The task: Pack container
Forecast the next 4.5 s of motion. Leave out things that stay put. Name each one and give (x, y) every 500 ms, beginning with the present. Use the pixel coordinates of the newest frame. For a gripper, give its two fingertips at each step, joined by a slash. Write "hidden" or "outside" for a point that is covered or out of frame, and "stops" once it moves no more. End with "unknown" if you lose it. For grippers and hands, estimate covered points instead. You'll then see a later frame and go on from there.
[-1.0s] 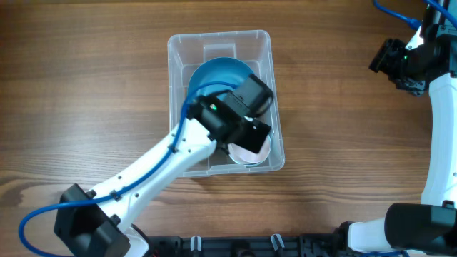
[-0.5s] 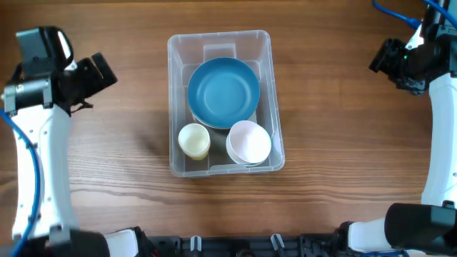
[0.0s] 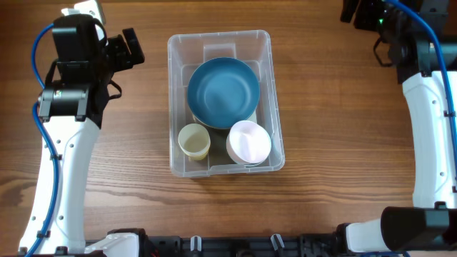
left gripper: (95, 38)/(129, 29) (99, 81)/(134, 72) (109, 128)/(143, 117) (109, 130)/(143, 119) (109, 131)/(143, 119) (109, 131)/(143, 119) (99, 142)/(140, 133) (114, 137)/(154, 133) stops
right gripper: (349, 0)/(384, 3) (343, 47)/(378, 56) (339, 100)/(374, 111) (346, 117)/(390, 122) (334, 125)/(378, 128) (328, 128)/(370, 129) stops

